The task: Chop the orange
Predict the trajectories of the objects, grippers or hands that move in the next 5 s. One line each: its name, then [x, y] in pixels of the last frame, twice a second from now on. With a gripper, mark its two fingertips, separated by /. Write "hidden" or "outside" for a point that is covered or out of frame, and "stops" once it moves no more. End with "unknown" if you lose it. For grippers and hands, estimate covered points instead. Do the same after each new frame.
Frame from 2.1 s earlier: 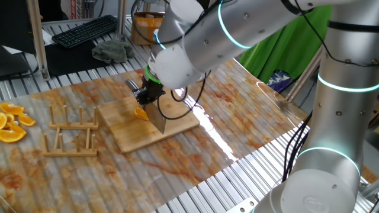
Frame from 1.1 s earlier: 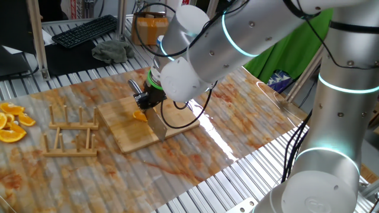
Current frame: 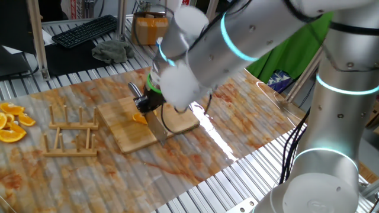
steel cleaver: [153, 121] [154, 121] [153, 119] [154, 114] [154, 109] [154, 105] [157, 105] [157, 106] stops
gripper: [142, 114]/[142, 114] [144, 113]/[144, 113] [143, 111]/[144, 111] [144, 106]/[144, 106] [144, 99]/[144, 99] [145, 99]/[145, 99] [146, 99]/[146, 99] [147, 100]/[147, 100] [146, 102]/[146, 102] stops

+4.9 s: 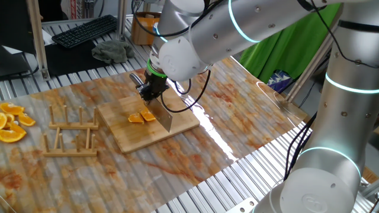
steel cleaver: [156, 108] [156, 114] [157, 113] [156, 115] [157, 112] [156, 115] [155, 118] [156, 118] [156, 117] [156, 118] [156, 120]
large orange wedge: [148, 114] [149, 116] [149, 116] [150, 118] [151, 117] [150, 119] [150, 120] stops
gripper: [146, 102]/[146, 102] [146, 107]/[146, 107] [147, 106]/[147, 106] [146, 108]/[146, 108] [147, 104]/[148, 104] [145, 109]/[145, 109] [146, 110]/[146, 110] [147, 109]/[147, 109] [146, 108]/[147, 108] [147, 107]/[147, 107] [146, 112]/[146, 112]

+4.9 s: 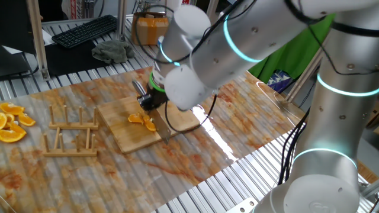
steel cleaver: [156, 121] [156, 119] [156, 120] [156, 122] [153, 124] [152, 123] [152, 122] [159, 115] [162, 107] [157, 110] [154, 112]
gripper: [147, 111]/[147, 111] [146, 110]/[146, 110] [147, 110]/[147, 110] [146, 111]/[146, 111] [145, 113]/[145, 113] [143, 113]/[143, 113] [142, 113]/[142, 113] [152, 102]/[152, 102] [149, 103]/[149, 103] [145, 108]/[145, 108] [149, 105]/[150, 105]

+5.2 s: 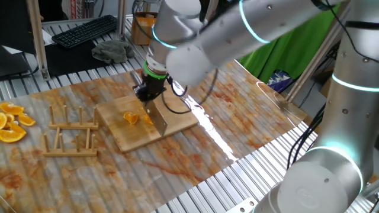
steel cleaver: [153, 112] [155, 111] [154, 111] [153, 111] [151, 111] [142, 112] [137, 114] [137, 117] [136, 118] [136, 120] [135, 122]
gripper: [144, 105]/[144, 105] [145, 103]/[145, 103] [145, 103]/[146, 102] [145, 102]/[145, 102] [142, 102]/[142, 102] [134, 102]/[135, 102] [130, 104]/[130, 104] [129, 106]/[130, 106] [129, 108]/[129, 108] [129, 108]/[129, 108] [128, 112]/[128, 112]

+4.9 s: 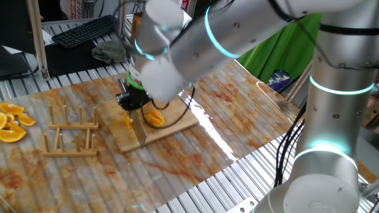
steel cleaver: [136, 122] [135, 122] [136, 120] [135, 121] [135, 121] [136, 120] [137, 115] [141, 112] [147, 110] [153, 108] [151, 107]
gripper: [128, 111]/[129, 111] [128, 112]/[128, 112] [129, 111]/[129, 111] [128, 112]/[128, 112] [128, 112]/[128, 112] [128, 111]/[129, 111] [130, 106]/[130, 106] [135, 104]/[135, 104] [138, 102]/[138, 102] [143, 101]/[143, 101] [144, 102]/[144, 102]

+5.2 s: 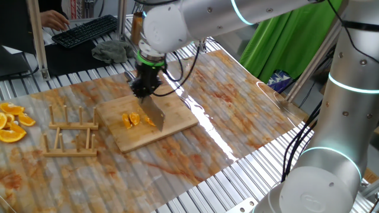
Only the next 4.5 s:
steel cleaver: [150, 106] [128, 108] [108, 110] [93, 113] [87, 115] [85, 120] [86, 122] stops
gripper: [140, 101]/[140, 101] [122, 102]/[122, 102] [106, 106]/[106, 106] [93, 108]/[94, 108] [89, 107]/[89, 107] [87, 111]/[88, 111] [87, 113]/[87, 113] stops

